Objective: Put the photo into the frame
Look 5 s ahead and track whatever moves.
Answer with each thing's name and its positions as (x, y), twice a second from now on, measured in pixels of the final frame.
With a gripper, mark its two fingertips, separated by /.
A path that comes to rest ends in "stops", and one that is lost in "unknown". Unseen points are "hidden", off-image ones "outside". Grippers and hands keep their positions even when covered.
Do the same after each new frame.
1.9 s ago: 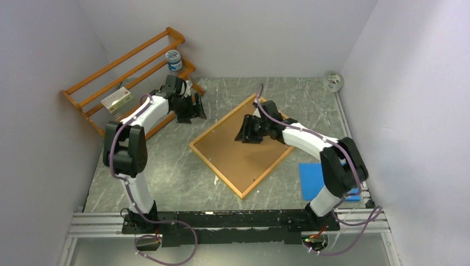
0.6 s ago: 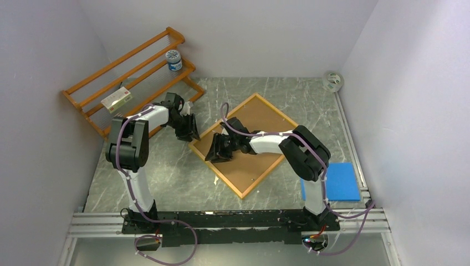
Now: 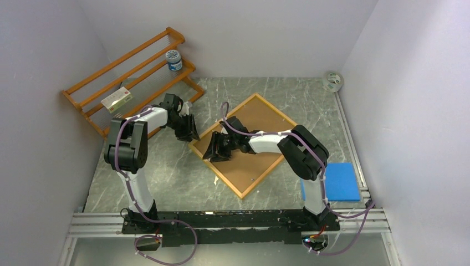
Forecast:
robot's left gripper: (194, 142)/(200, 140) (192, 140)/(199, 138) (195, 132)/(206, 130) (202, 129)/(210, 130) (205, 129)/(211, 130) (206, 129)/(211, 129) (208, 128)/(213, 128) (205, 136)/(209, 136) (205, 155)/(210, 154) (189, 149)/(200, 147) (184, 154)/(194, 150)
robot's right gripper: (203, 158)/(210, 161) (202, 157)/(209, 159) (230, 129)/(238, 134) (264, 126)/(272, 132) (277, 140)/(286, 146) (281, 150)/(289, 156) (277, 154)/(285, 160) (279, 143)/(286, 147) (280, 125)/(290, 130) (232, 121)/(243, 123) (213, 133)/(223, 133)

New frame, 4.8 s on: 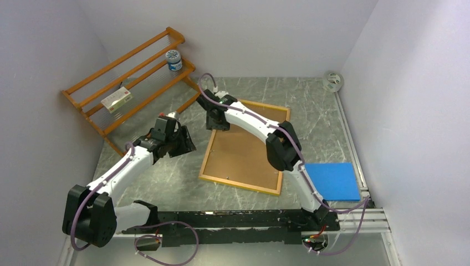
yellow wooden picture frame with photo: (248, 144) (248, 144) (249, 143) (251, 140) (250, 136) (240, 127) (230, 118) (223, 110) (228, 108) (236, 114) (244, 120)
robot's left gripper: (184, 152)/(195, 148) (183, 155)/(194, 151) (185, 158)/(196, 153) (194, 159)/(207, 153) (213, 151)/(220, 147) (218, 148)/(219, 147) (207, 126)/(210, 125) (197, 98)/(200, 99) (213, 101)/(216, 103) (220, 108)/(226, 114) (237, 111)/(247, 130)
robot's right gripper: (214, 129)/(224, 129) (212, 136)/(223, 135) (213, 138)/(219, 137) (218, 142)/(219, 142) (219, 128)/(219, 128) (216, 123)/(221, 124) (240, 86)/(253, 93) (241, 84)/(256, 93) (233, 78)/(245, 90) (241, 88)/(249, 96) (263, 107)/(267, 111)

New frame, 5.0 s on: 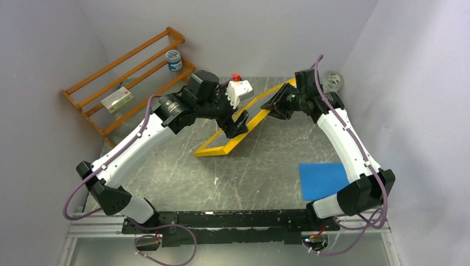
yellow wooden picture frame with photo: (245, 120) (246, 125) (248, 131) (247, 135) (241, 137) (239, 138) (239, 138) (239, 141) (238, 143) stops
robot's left gripper: (237, 111)/(248, 130) (217, 107)/(233, 115) (196, 123)/(212, 122) (192, 134)/(208, 132) (169, 141)/(187, 134) (179, 161)/(194, 151) (188, 160)/(201, 149) (188, 148)/(200, 139) (187, 133)/(198, 125) (177, 130)/(193, 123) (159, 126)/(178, 120)
robot's right gripper: (263, 107)/(267, 112) (271, 115)/(277, 122) (274, 124)/(283, 136) (273, 137)/(281, 149) (268, 145)/(280, 157) (277, 109)/(292, 117) (272, 109)/(285, 115) (279, 123)/(292, 130) (279, 142)/(292, 151) (292, 120)/(308, 132) (304, 117)/(322, 129)

